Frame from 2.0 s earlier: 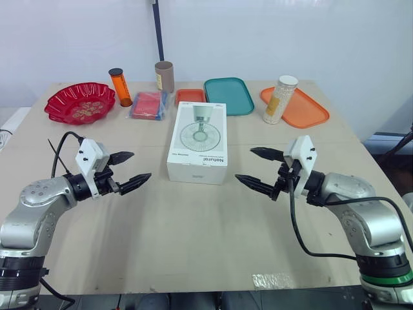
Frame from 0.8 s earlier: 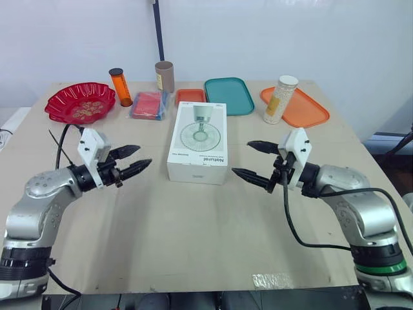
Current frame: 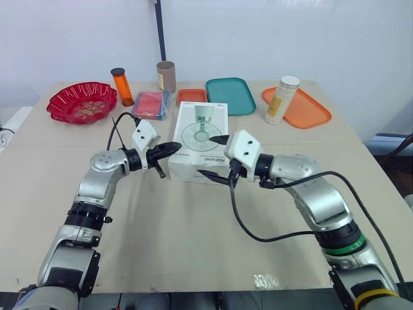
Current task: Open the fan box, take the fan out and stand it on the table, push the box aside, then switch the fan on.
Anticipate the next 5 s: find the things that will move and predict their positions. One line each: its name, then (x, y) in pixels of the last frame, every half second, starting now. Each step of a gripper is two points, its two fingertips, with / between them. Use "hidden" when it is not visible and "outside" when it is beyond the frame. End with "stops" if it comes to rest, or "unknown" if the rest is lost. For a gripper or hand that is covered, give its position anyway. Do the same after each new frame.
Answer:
white fan box: (198, 143) (198, 143) (198, 143) (198, 143) (197, 143) (197, 143) (197, 149) (197, 152) stops
left gripper: (181, 144)/(182, 146) (183, 146)/(184, 147) (184, 147)/(185, 149) (183, 148)/(184, 149) (182, 148)/(183, 150) (181, 149)/(183, 150) (180, 147)/(181, 148) (179, 145)/(180, 147) (176, 146)/(178, 148) (168, 148)/(170, 150) (154, 142)/(156, 143)
right gripper: (208, 139)/(197, 170) (207, 139)/(195, 167) (206, 139)/(194, 166) (209, 143)/(196, 169) (213, 149)/(201, 176) (217, 155)/(206, 182) (225, 173)/(216, 200) (234, 181)/(225, 206) (222, 176)/(213, 202) (210, 175)/(204, 204) (208, 151)/(196, 174)

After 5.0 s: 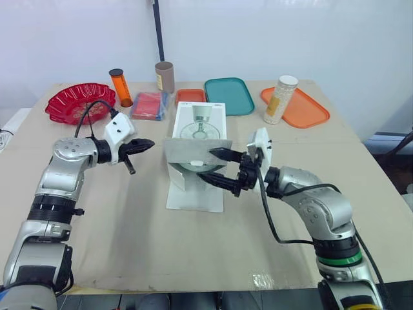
left gripper: (154, 142)/(156, 143) (161, 127)/(162, 129) (173, 140)/(174, 142) (178, 145)/(179, 147) (178, 145)/(179, 147) (179, 145)/(180, 147) (181, 145)/(182, 147) (181, 146)/(182, 147) (180, 147)/(181, 148) (180, 147)/(182, 149) (182, 154)/(183, 156)
right gripper: (208, 151)/(196, 174) (212, 145)/(197, 162) (214, 148)/(199, 164) (212, 152)/(202, 164) (207, 158)/(206, 161) (207, 172)/(206, 174) (221, 179)/(220, 182) (234, 176)/(234, 178) (225, 171)/(223, 173) (225, 169)/(224, 171) (221, 164)/(221, 166)

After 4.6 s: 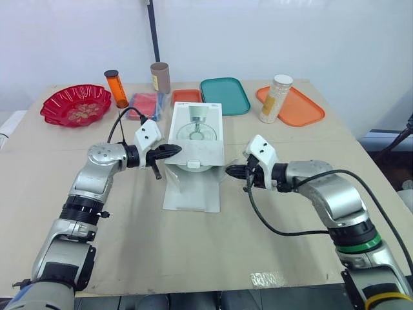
left gripper: (181, 147)/(182, 149) (182, 155)/(183, 157) (183, 163)/(184, 165) (181, 170)/(182, 172) (166, 172)/(167, 174) (164, 165)/(165, 167) (165, 160)/(167, 161) (167, 156)/(169, 158) (173, 160)/(175, 162) (184, 177)/(185, 178) (196, 176)/(197, 178)
right gripper: (226, 169)/(225, 171) (220, 162)/(220, 164) (215, 155)/(214, 157) (210, 150)/(209, 152) (208, 151)/(207, 153) (206, 152)/(206, 154) (208, 152)/(207, 154) (206, 152)/(206, 154) (207, 152)/(206, 153) (211, 149)/(210, 151) (216, 147)/(216, 149)

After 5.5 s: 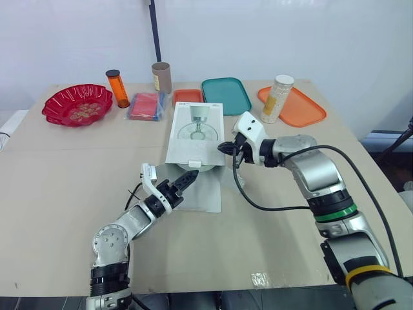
white fan box: (196, 156) (196, 156) (196, 155) (197, 155) (197, 154) (195, 156) (191, 164) (192, 166) stops
mint green desk fan: (196, 146) (196, 146) (197, 145) (198, 145) (198, 146) (196, 152) (192, 163) (192, 166) (192, 165) (192, 165) (190, 170)
left gripper: (197, 170)/(199, 171) (199, 166)/(200, 168) (200, 164)/(201, 166) (201, 162)/(202, 164) (200, 164)/(202, 166) (196, 172)/(197, 173) (189, 188)/(191, 189) (191, 191)/(192, 192) (190, 188)/(191, 189) (190, 187)/(191, 189) (186, 195)/(187, 197)
right gripper: (218, 146)/(217, 148) (219, 146)/(218, 148) (220, 146)/(219, 148) (220, 146)/(220, 148) (221, 147)/(220, 149) (220, 147)/(220, 149) (220, 147)/(219, 149) (227, 140)/(227, 142) (228, 139)/(227, 141) (205, 159)/(204, 161) (199, 163)/(199, 164)

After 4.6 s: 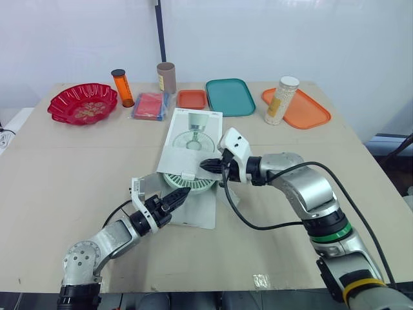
mint green desk fan: (192, 165) (189, 171) (186, 178) (185, 181) (185, 181) (186, 185) (182, 191) (178, 198) (175, 203) stops
left gripper: (190, 187)/(191, 189) (185, 197)/(186, 199) (180, 207)/(181, 208) (167, 201)/(169, 203) (173, 188)/(174, 190) (172, 192)/(174, 194) (165, 200)/(167, 202) (157, 209)/(159, 211) (145, 216)/(146, 218) (123, 215)/(131, 218) (143, 209)/(147, 212)
right gripper: (200, 163)/(199, 165) (199, 162)/(199, 164) (198, 161)/(198, 163) (197, 160)/(196, 162) (197, 160)/(196, 162) (197, 159)/(197, 161) (197, 159)/(196, 161) (196, 158)/(195, 160) stops

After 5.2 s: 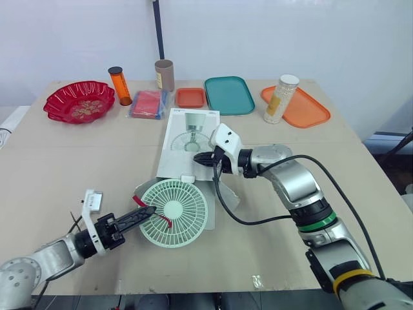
mint green desk fan: (176, 203) (178, 206) (177, 214) (166, 215) stops
left gripper: (156, 207)/(157, 209) (161, 205)/(163, 207) (160, 213)/(161, 215) (145, 215)/(146, 217) (127, 217)/(131, 222) (92, 195)/(108, 218) (101, 189)/(116, 219) (116, 200)/(123, 228) (131, 210)/(130, 236) (140, 212)/(135, 234) (147, 216)/(140, 231)
right gripper: (194, 157)/(193, 159) (195, 156)/(194, 158) (195, 156)/(194, 158) (195, 156)/(195, 158) (200, 155)/(200, 157) (216, 172)/(215, 175) (224, 189)/(224, 193) stops

